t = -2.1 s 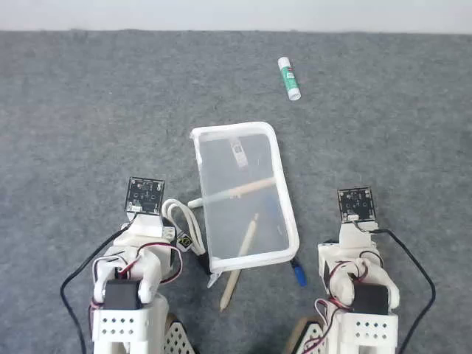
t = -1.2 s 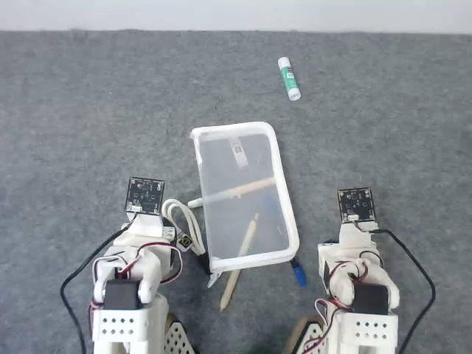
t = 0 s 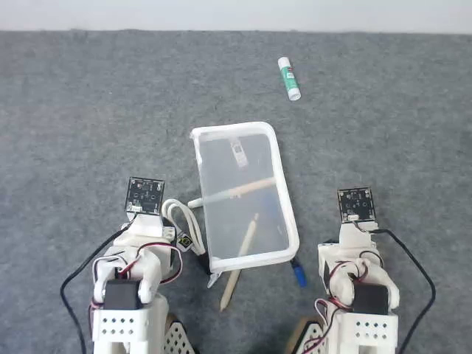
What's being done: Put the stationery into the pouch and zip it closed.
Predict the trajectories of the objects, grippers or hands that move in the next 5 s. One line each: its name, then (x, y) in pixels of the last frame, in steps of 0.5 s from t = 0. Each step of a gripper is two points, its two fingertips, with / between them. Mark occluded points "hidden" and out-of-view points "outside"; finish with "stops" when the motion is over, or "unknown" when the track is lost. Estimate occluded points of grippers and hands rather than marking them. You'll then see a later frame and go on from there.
left gripper: (150, 213)/(155, 214) (150, 213)/(155, 214) (150, 213)/(155, 214) (150, 213)/(155, 214) (150, 213)/(155, 214) (150, 213)/(155, 214) (150, 213)/(155, 214) (149, 210)/(153, 211) (138, 199)/(144, 200) (128, 197)/(133, 198) (128, 197)/(133, 198)
right gripper: (350, 229)/(345, 229) (350, 229)/(345, 229) (350, 229)/(345, 229) (350, 229)/(345, 229) (350, 229)/(345, 229) (350, 229)/(345, 229) (350, 229)/(346, 229) (357, 222)/(353, 221) (361, 194)/(356, 193) (308, 204)/(303, 206) (262, 241)/(256, 245)

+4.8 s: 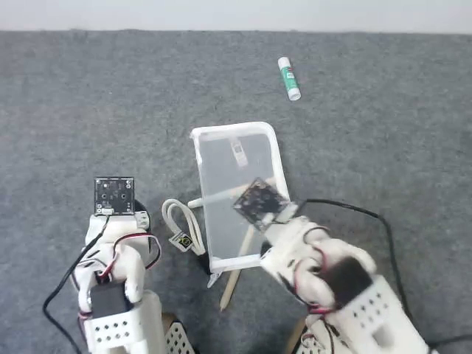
translucent white zipper pouch: (244, 197) (244, 197) (237, 174) (233, 170) (233, 170) (225, 156) (217, 143) (214, 137) stops
left gripper: (128, 197)/(133, 198) (128, 197)/(133, 198) (128, 197)/(133, 198) (128, 197)/(133, 198) (118, 198)/(122, 198) stops
right gripper: (271, 233)/(265, 237) (247, 253)/(242, 257) (240, 235)/(234, 240) (251, 189)/(245, 192) (246, 230)/(240, 235) (246, 212)/(240, 216) (246, 194)/(240, 198) (245, 192)/(236, 196) (242, 202)/(230, 205) (239, 210)/(224, 212) (230, 211)/(221, 213)

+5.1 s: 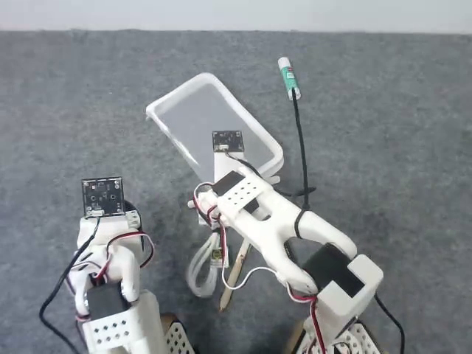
translucent white zipper pouch: (214, 135) (214, 135) (215, 134) (217, 133) (218, 130) (216, 133) (213, 133) (212, 136) (209, 143) (209, 145) (206, 142)
left gripper: (118, 198)/(122, 198) (116, 198)/(129, 197) (123, 193)/(155, 193) (146, 184)/(197, 188) (163, 182)/(213, 190) (165, 181)/(215, 189) (165, 177)/(214, 184) (169, 178)/(216, 187) (167, 183)/(209, 191) (161, 188)/(209, 195) (155, 185)/(203, 189)
right gripper: (229, 212)/(221, 213) (229, 211)/(223, 214) (234, 202)/(229, 205) (239, 184)/(235, 187) (235, 175)/(230, 178) (227, 180)/(223, 183) (221, 184)/(216, 187) (215, 189)/(210, 192) (212, 197)/(207, 200) stops

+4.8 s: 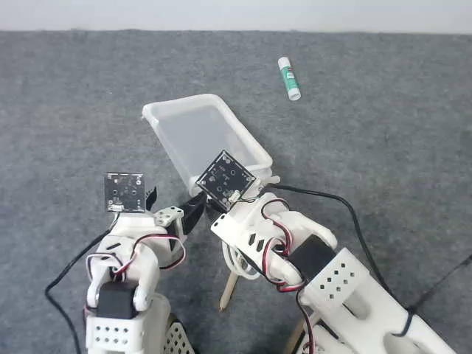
translucent white zipper pouch: (207, 143) (204, 141) (202, 139) (205, 142) (203, 145) (198, 146) (204, 152) (209, 158) (202, 163) (182, 164) (165, 164)
left gripper: (156, 187)/(206, 190) (155, 183)/(199, 187) (154, 182)/(193, 185) (152, 188)/(192, 187) (154, 187)/(181, 186) (157, 185)/(167, 185) (168, 189)/(174, 188) (178, 193)/(184, 192) (163, 194)/(168, 193) (136, 193)/(142, 193) (119, 192)/(124, 191)
right gripper: (211, 197)/(206, 201) (211, 200)/(207, 204) (212, 203)/(207, 206) (212, 203)/(207, 206) (232, 188)/(227, 192) (257, 170)/(252, 173) (262, 171)/(257, 174) (263, 177)/(255, 183) (270, 177)/(252, 192) (280, 172)/(261, 186) (286, 153)/(268, 163)

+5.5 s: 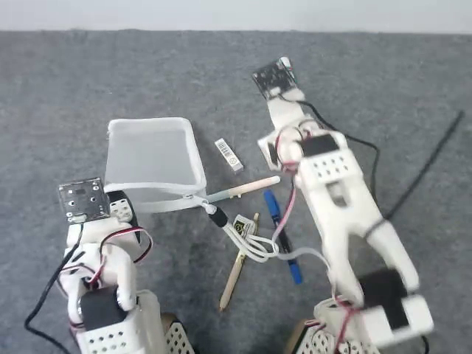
green and white glue stick: (289, 78) hidden hidden hidden hidden hidden (293, 99) (297, 121) (301, 147) hidden (301, 171)
right gripper: (289, 124)/(270, 131) (297, 93)/(278, 100) (301, 79)/(282, 86) (301, 81)/(282, 88) (302, 86)/(286, 93) (302, 92)/(289, 98) (304, 107)/(291, 112) (308, 129)/(295, 134) (314, 161)/(303, 167) (311, 173)/(299, 178) (305, 166)/(291, 174)

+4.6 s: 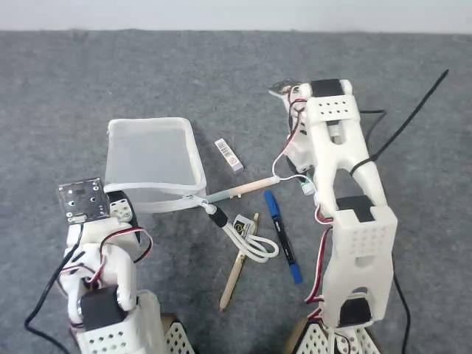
translucent white zipper pouch: (155, 165) (155, 165) (155, 165) (155, 165) (155, 165) (156, 165) (162, 165) (162, 169) (169, 159) (157, 156) (151, 156)
green and white glue stick: (303, 173) (300, 171) (299, 170) (296, 169) (295, 173) (286, 168) (272, 166) (274, 175) (272, 161) (251, 130) (193, 118)
left gripper: (108, 192)/(113, 191) (108, 192)/(113, 191) (108, 192)/(113, 191) (108, 192)/(113, 191) (108, 192)/(113, 191) (110, 193)/(115, 192) (117, 191)/(123, 193) (108, 172)/(116, 178) (108, 150)/(115, 154) (96, 153)/(102, 151) (94, 154)/(100, 153)
right gripper: (310, 173)/(298, 178) (304, 165)/(289, 172) (301, 159)/(284, 167) (299, 161)/(285, 170) (299, 166)/(286, 174) (290, 158)/(277, 164) (274, 151)/(261, 155) (276, 158)/(262, 162) (276, 144)/(261, 148) (255, 111)/(235, 115) (197, 96)/(174, 105)

